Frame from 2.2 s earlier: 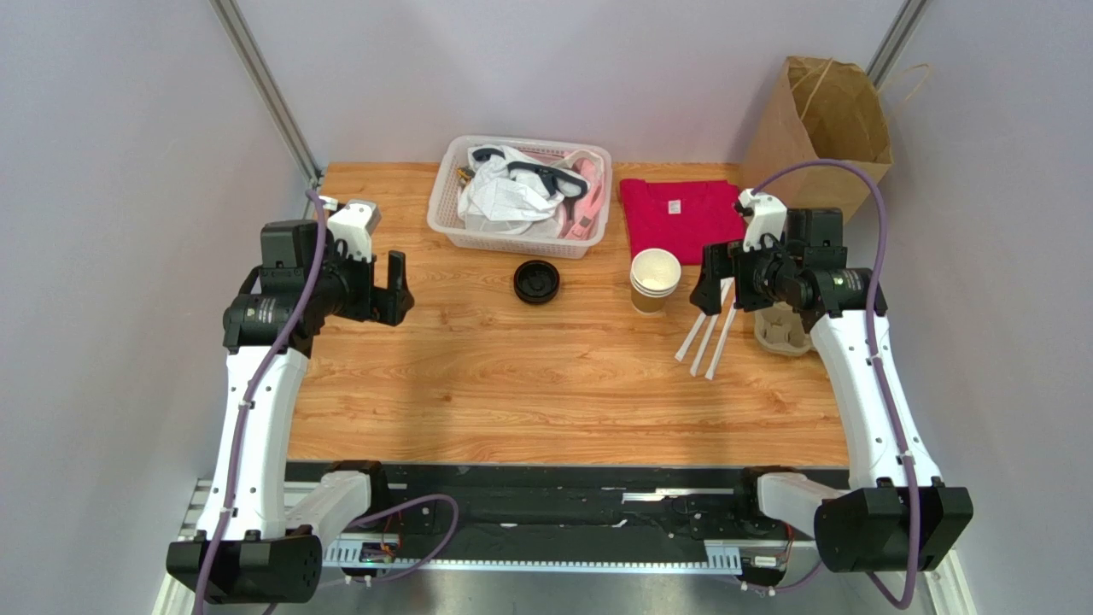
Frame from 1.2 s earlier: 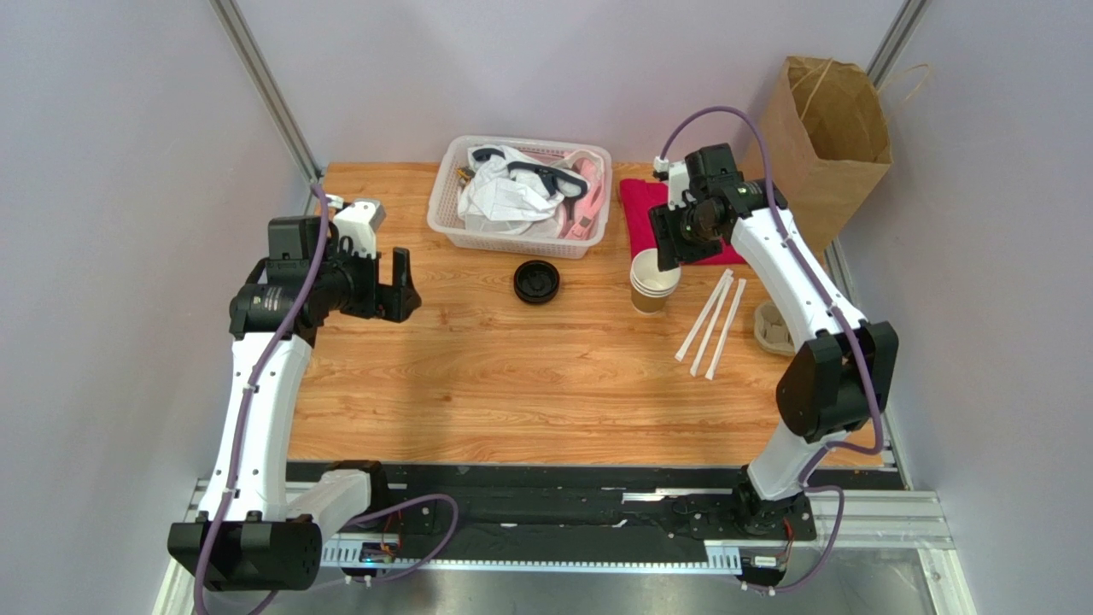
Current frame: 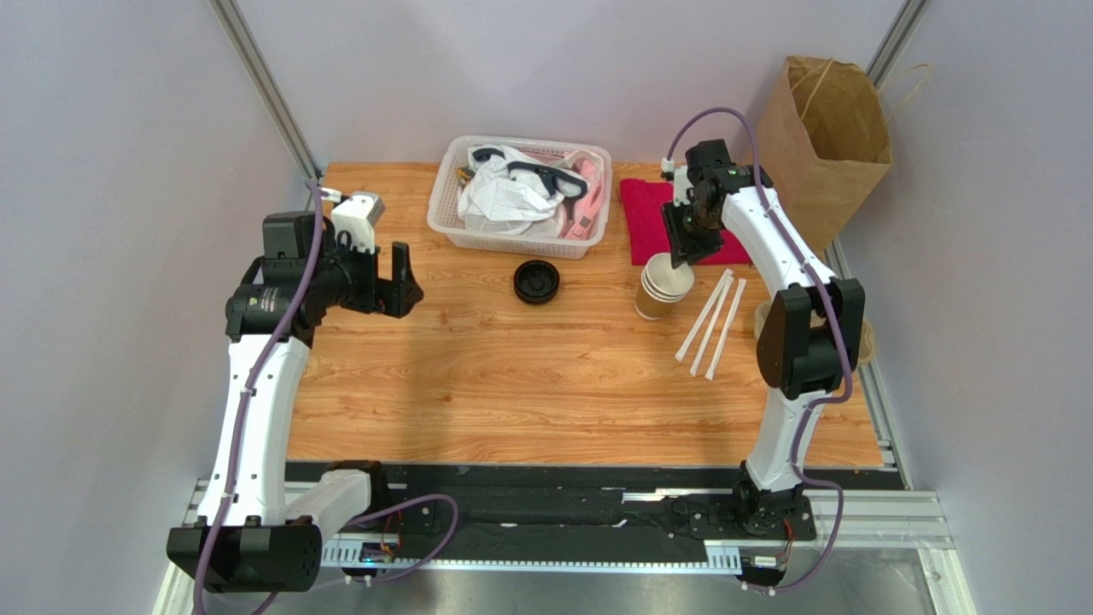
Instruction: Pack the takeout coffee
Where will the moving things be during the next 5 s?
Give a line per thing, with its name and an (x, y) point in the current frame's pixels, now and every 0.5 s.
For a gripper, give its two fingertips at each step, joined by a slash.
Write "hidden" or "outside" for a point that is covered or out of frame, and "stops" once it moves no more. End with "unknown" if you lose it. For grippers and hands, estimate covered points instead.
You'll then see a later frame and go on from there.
brown paper cup: (666, 282) (653, 287) (650, 285) (645, 285) (639, 290) (638, 289) (638, 289) (640, 287) (643, 271) (618, 264) (565, 312)
stack of brown paper cups: (661, 290) (651, 294) (648, 293) (643, 294) (637, 298) stops
robot's left gripper: (375, 283)/(421, 293) (375, 279)/(421, 289) (384, 277)/(428, 287) (456, 270)/(487, 276) (569, 269)/(592, 274) (606, 284)/(626, 286) (618, 287)/(631, 288) (615, 292)/(633, 292) (615, 279)/(642, 281) (563, 226)/(591, 234) (424, 261)/(462, 284)
robot's right gripper: (675, 266)/(688, 263) (672, 263)/(687, 260) (668, 271)/(681, 268) (668, 276)/(668, 276) (662, 277)/(662, 277) (660, 276)/(660, 276) (660, 275)/(660, 275) (659, 275)/(659, 275) (665, 260)/(665, 260) (663, 233)/(663, 233) (575, 296)/(575, 296)

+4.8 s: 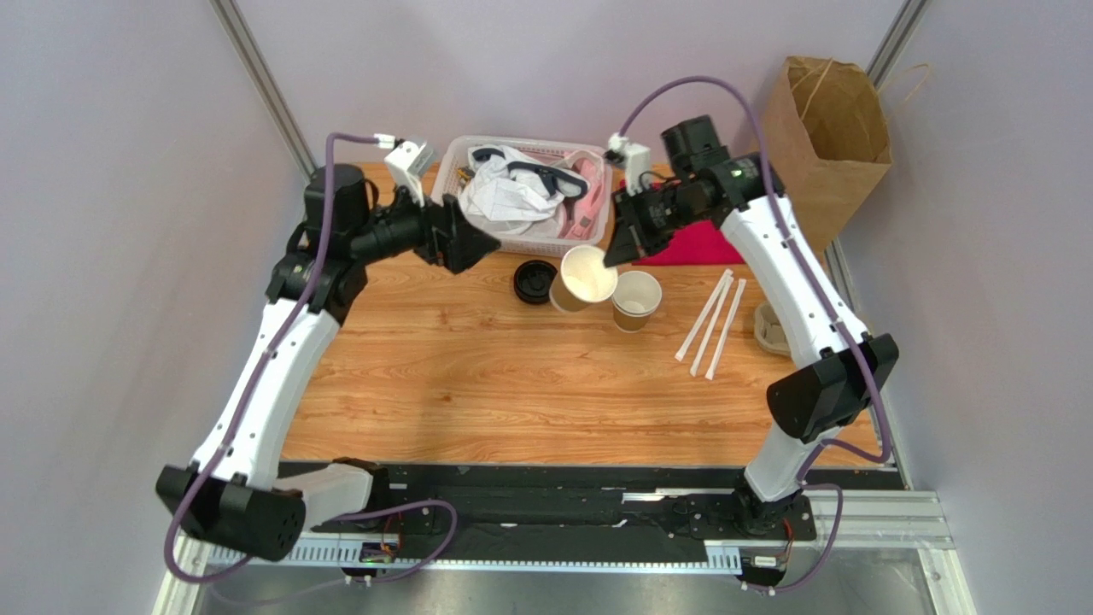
brown paper cup: (582, 278) (543, 355) (546, 369) stops
robot's left gripper: (468, 223)/(501, 242) (410, 304)/(449, 325) (413, 307)/(451, 325) (419, 307)/(456, 321) (465, 254)/(489, 262) (502, 267)/(519, 271) (509, 267)/(525, 270) (515, 274)/(527, 276) (521, 275)/(521, 275) stops
robot's right gripper: (609, 262)/(609, 262) (556, 335)/(556, 335) (558, 350)/(559, 349) (555, 357)/(569, 343) (585, 260)/(605, 250) (592, 259)/(614, 251) (592, 259)/(613, 251) (592, 260)/(614, 252) (595, 259)/(617, 252) (584, 268)/(604, 262) (567, 277)/(584, 275)

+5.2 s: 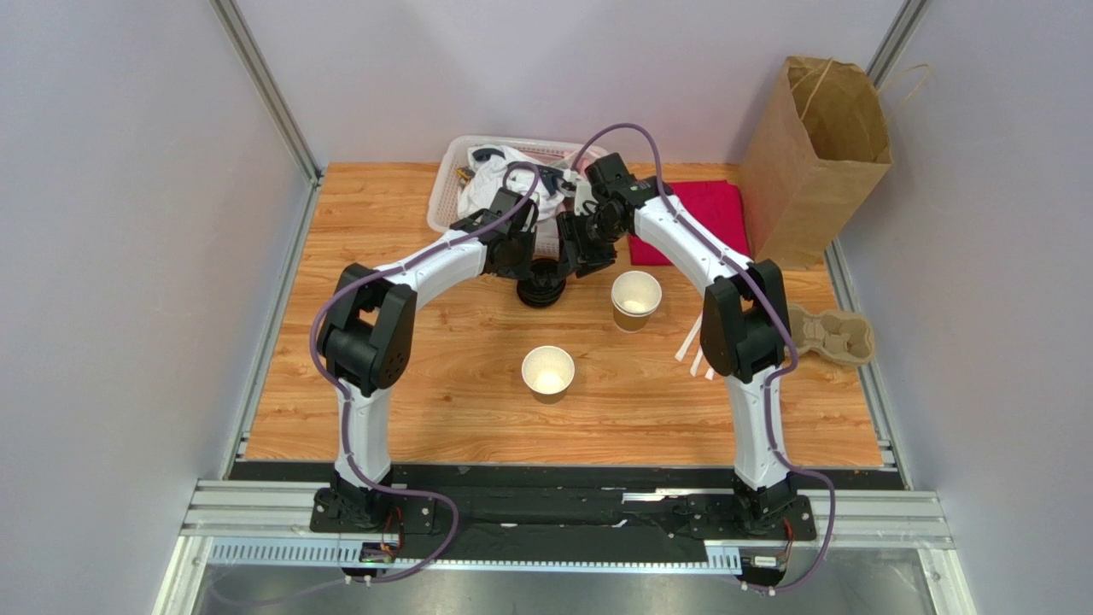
black plastic lid: (541, 280) (541, 280) (541, 280) (541, 280) (540, 274) (539, 270) (544, 309) (539, 368) (542, 359) (543, 342) (546, 349)
robot's left gripper: (526, 275)/(526, 275) (525, 275)/(525, 275) (525, 276)/(525, 276) (522, 276)/(523, 276) (509, 267)/(532, 269) (448, 210)/(489, 244) (488, 294)/(485, 356) (534, 342)/(508, 388) (534, 365)/(529, 378) (531, 344)/(531, 358) (540, 357)/(540, 364)
robot's right gripper: (560, 276)/(578, 274) (555, 275)/(572, 273) (557, 276)/(567, 274) (560, 274)/(561, 274) (558, 273)/(559, 273) (558, 238)/(558, 238) (554, 318)/(554, 317) (542, 356)/(542, 356) (543, 364)/(543, 364) (574, 306)/(588, 291) (570, 344)/(582, 312)

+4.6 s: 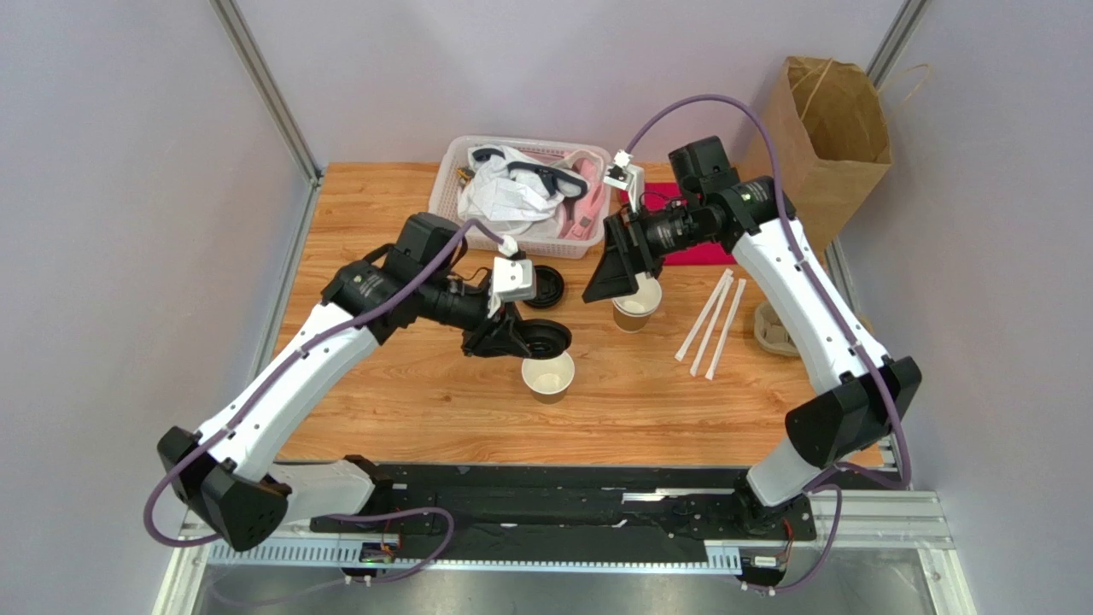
black plastic lid: (543, 338) (547, 352) (548, 357) (544, 351) (541, 317) (539, 310) (538, 312) (537, 316) (530, 340) (539, 359) (545, 363)
robot's left gripper: (532, 342)/(532, 354) (541, 359)/(541, 365) (540, 362)/(540, 367) (526, 343)/(529, 351) (478, 289)/(502, 305) (501, 294)/(515, 300) (514, 300)/(524, 304) (521, 305)/(521, 305) (512, 327)/(512, 327) (527, 348)/(527, 348) (538, 348)/(538, 348)
robot's right gripper: (583, 298)/(599, 281) (566, 356)/(577, 324) (552, 357)/(556, 342) (547, 349)/(550, 343) (548, 296)/(552, 296) (544, 298)/(548, 299) (543, 300)/(547, 302) (543, 301)/(547, 303) (553, 300)/(580, 298) (621, 282)/(659, 241) (600, 376)/(609, 325)

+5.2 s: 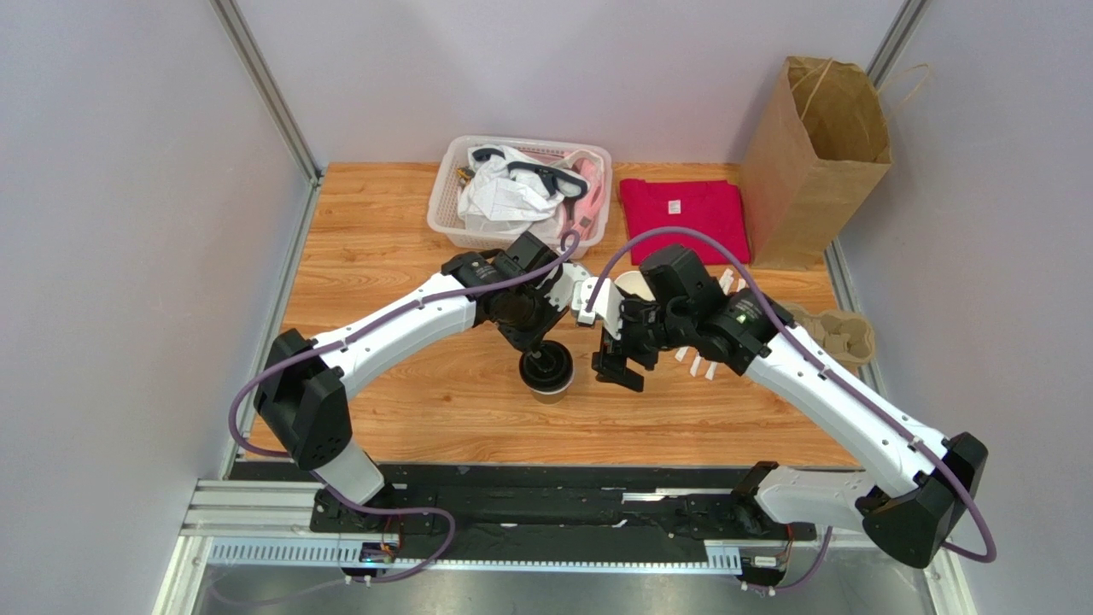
robot's left gripper: (537, 350)/(537, 350) (537, 352)/(537, 352) (537, 351)/(537, 351) (540, 355)/(540, 355) (543, 352)/(543, 352) (540, 337)/(540, 337) (538, 331)/(542, 335) (534, 329)/(544, 338) (533, 328)/(545, 339) (531, 325)/(544, 337) (515, 299)/(528, 305)
robot's right gripper: (598, 379)/(603, 333) (594, 387)/(597, 348) (594, 368)/(605, 340) (594, 358)/(609, 334) (598, 353)/(613, 330) (599, 349)/(615, 327) (589, 343)/(604, 325) (587, 344)/(602, 326) (586, 344)/(601, 327) (586, 345)/(601, 327) (576, 339)/(586, 329)

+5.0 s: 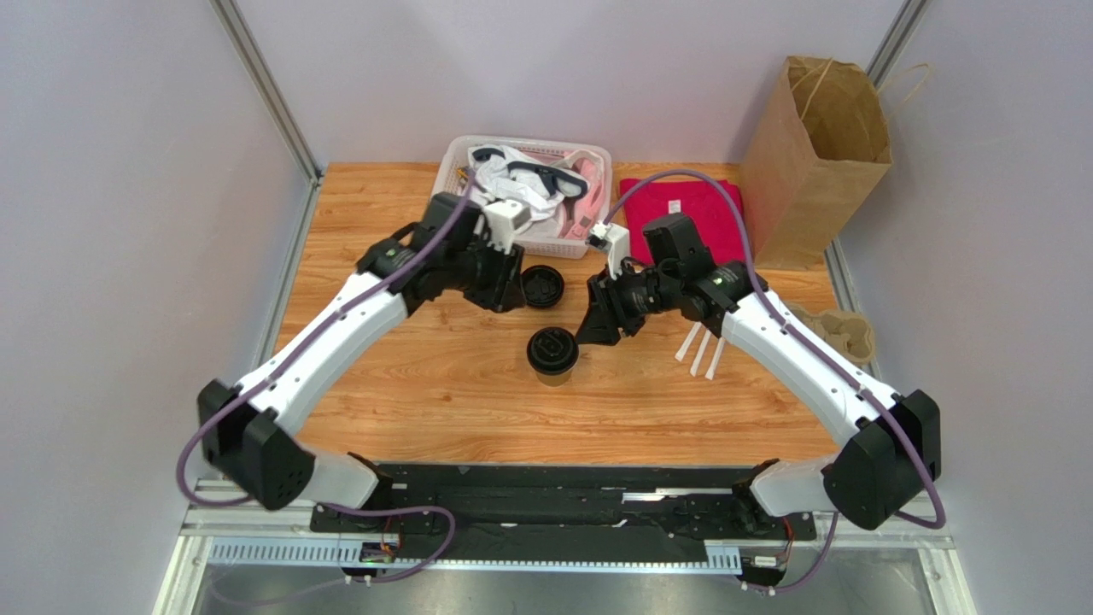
robot's left gripper: (515, 299)/(528, 305) (548, 342)/(549, 342) (552, 347)/(552, 347) (553, 357)/(553, 357) (554, 357)/(554, 357) (553, 357)/(553, 357) (554, 355)/(554, 355) (556, 353)/(556, 353) stops
robot's right gripper: (576, 339)/(586, 329) (551, 341)/(557, 340) (548, 345)/(554, 346) (555, 351)/(556, 351) (557, 352)/(557, 352) (557, 352)/(557, 353) (559, 349)/(559, 349) (562, 346)/(562, 346) (561, 348)/(561, 348) (562, 345)/(562, 345) (559, 337)/(559, 337)

